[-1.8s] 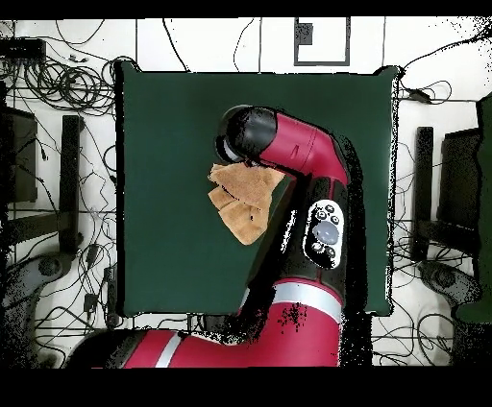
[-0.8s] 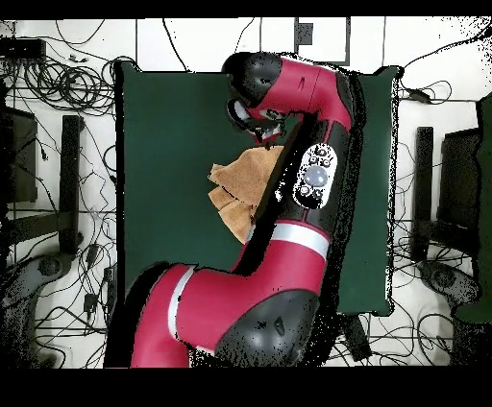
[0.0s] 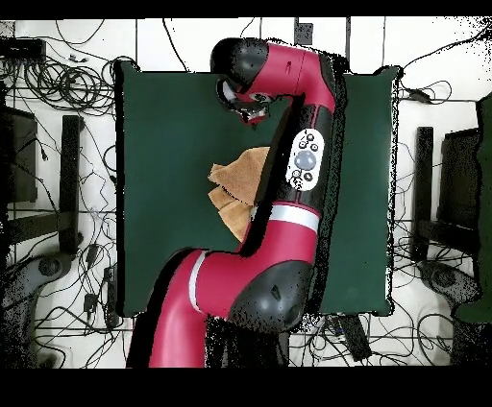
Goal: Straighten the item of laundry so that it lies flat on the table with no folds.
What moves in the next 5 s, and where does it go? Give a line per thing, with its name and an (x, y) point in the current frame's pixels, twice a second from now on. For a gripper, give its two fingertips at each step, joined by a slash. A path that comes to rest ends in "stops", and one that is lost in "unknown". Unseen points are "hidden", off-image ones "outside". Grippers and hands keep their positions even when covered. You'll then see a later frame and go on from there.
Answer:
gripper: (252, 109)/(256, 123) (252, 111)/(256, 125) (250, 110)/(253, 123) (246, 99)/(248, 112) (245, 90)/(247, 104) (252, 103)/(253, 116) (256, 104)/(256, 117) (253, 87)/(253, 101) (238, 73)/(239, 88) (247, 72)/(248, 87) (272, 70)/(272, 86)

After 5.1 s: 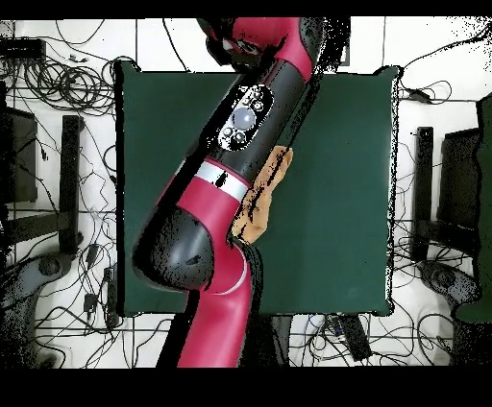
gripper: (275, 71)/(275, 87) (271, 78)/(271, 94) (238, 93)/(238, 109) (232, 101)/(232, 117) (256, 110)/(256, 125) (270, 115)/(271, 131) (274, 117)/(275, 132) (284, 115)/(286, 131) (283, 107)/(286, 122) (284, 105)/(288, 119) (277, 112)/(281, 126)

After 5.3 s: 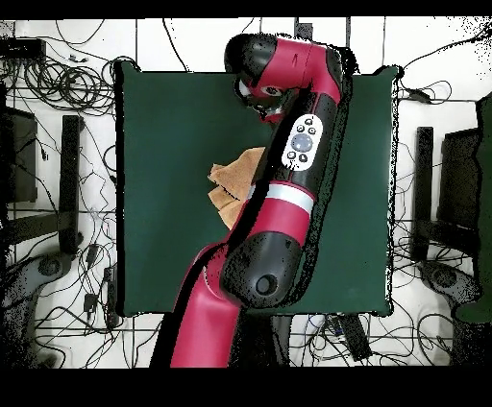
gripper: (274, 110)/(277, 124) (264, 95)/(267, 109) (252, 92)/(255, 107) (232, 112)/(235, 128) (254, 112)/(256, 129) (300, 112)/(301, 129) (305, 117)/(307, 134) (281, 117)/(284, 134) (276, 118)/(279, 134) (280, 120)/(283, 136) (281, 121)/(283, 137)

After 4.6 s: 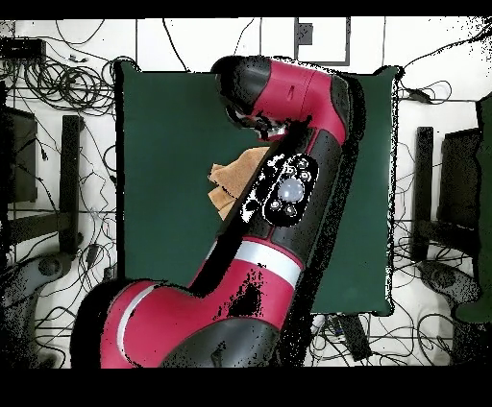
gripper: (281, 121)/(283, 137) (281, 120)/(284, 136) (283, 113)/(286, 129) (283, 111)/(286, 126) (278, 122)/(281, 136) (270, 124)/(274, 138) (268, 115)/(272, 129) (266, 106)/(270, 121) (266, 109)/(270, 124) (272, 113)/(275, 129) (277, 115)/(281, 130)

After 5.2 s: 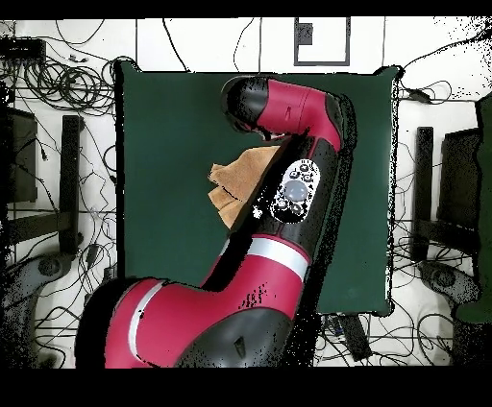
gripper: (282, 117)/(285, 132) (294, 118)/(297, 133) (305, 122)/(308, 138) (305, 123)/(308, 138) (296, 121)/(300, 137) (289, 115)/(293, 130) (286, 112)/(291, 128) (282, 114)/(287, 128) (280, 124)/(284, 138) (279, 134)/(284, 147) (273, 133)/(277, 146)

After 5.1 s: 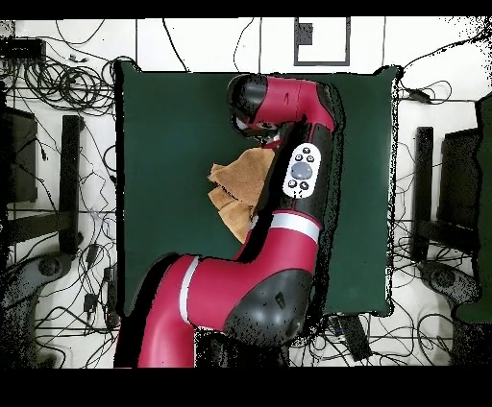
gripper: (272, 133)/(277, 146) (268, 131)/(273, 144) (268, 138)/(272, 150) (277, 128)/(281, 142) (292, 118)/(297, 133) (313, 125)/(317, 142) (323, 130)/(327, 148) (315, 126)/(319, 144) (307, 127)/(312, 144) (294, 122)/(297, 139) (287, 126)/(290, 143)

